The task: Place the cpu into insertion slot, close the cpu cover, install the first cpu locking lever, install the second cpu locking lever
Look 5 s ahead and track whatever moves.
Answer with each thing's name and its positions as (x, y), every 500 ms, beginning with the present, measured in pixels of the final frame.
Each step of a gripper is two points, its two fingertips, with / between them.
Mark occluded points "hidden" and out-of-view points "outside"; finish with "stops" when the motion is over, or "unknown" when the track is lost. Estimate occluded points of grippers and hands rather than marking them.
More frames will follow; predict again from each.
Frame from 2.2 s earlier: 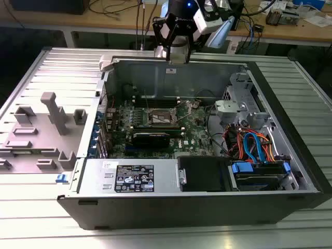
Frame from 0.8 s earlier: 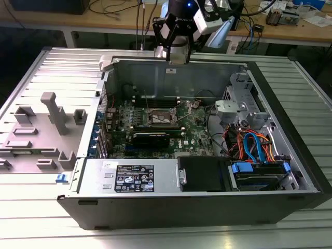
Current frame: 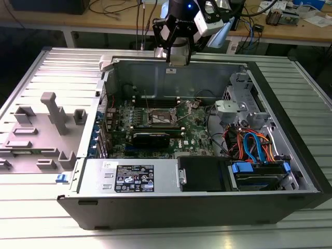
gripper: (186, 63)/(169, 62) (186, 63)/(169, 62) (186, 63)/(169, 62) (187, 64)/(170, 63) (187, 66)/(170, 64) (187, 68)/(170, 65) stops

